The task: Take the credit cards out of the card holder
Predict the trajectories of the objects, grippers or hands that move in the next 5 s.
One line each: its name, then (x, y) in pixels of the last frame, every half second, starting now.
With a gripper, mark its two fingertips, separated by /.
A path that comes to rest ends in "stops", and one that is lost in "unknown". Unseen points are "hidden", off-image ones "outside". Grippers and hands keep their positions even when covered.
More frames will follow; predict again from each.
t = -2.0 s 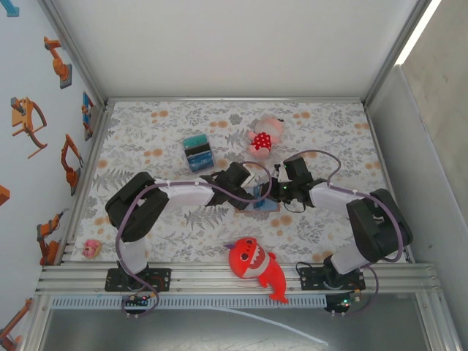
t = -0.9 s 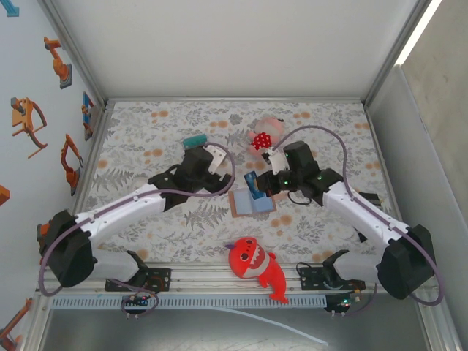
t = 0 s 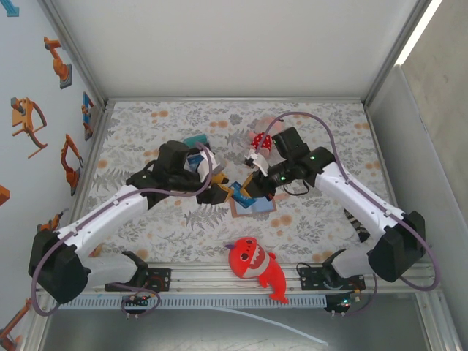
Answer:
blue credit card: (242, 195) (240, 194) (233, 184) (231, 168) (233, 172) (235, 176) (233, 176) (225, 171) (218, 165) (208, 160) (199, 157)
robot's left gripper: (228, 182)/(231, 194) (233, 193)/(233, 194) (222, 185)/(223, 185) (222, 170)/(222, 170) (221, 165)/(224, 171) (212, 150)/(222, 165) (226, 164)/(229, 175) (232, 175)/(233, 181) (225, 170)/(225, 170) (203, 156)/(203, 156) (197, 154)/(198, 154)
robot's right gripper: (241, 192)/(241, 192) (241, 193)/(241, 192) (247, 183)/(252, 176) (239, 172)/(243, 167) (238, 167)/(238, 167) (240, 177)/(240, 177) (240, 184)/(240, 184) (241, 186)/(241, 186) (243, 187)/(248, 178) (258, 177)/(272, 170) (263, 173)/(278, 168)

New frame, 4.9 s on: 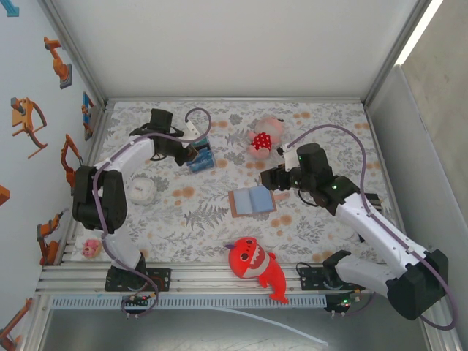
robot's left gripper: (197, 155)/(197, 155) (199, 150)/(199, 151) (199, 152)/(200, 154) (198, 148)/(200, 151) (183, 141)/(196, 158) (150, 146)/(176, 158) (128, 156)/(156, 159) (125, 163)/(152, 163) (129, 162)/(156, 162) (136, 169)/(161, 170) (131, 163)/(156, 163)
robot's right gripper: (262, 174)/(278, 168) (263, 173)/(279, 167) (264, 173)/(279, 167) (264, 172)/(280, 167) (276, 166)/(295, 161) (295, 169)/(323, 169) (309, 171)/(338, 175) (325, 172)/(352, 180) (330, 168)/(357, 177) (334, 166)/(360, 176) (330, 163)/(356, 170)

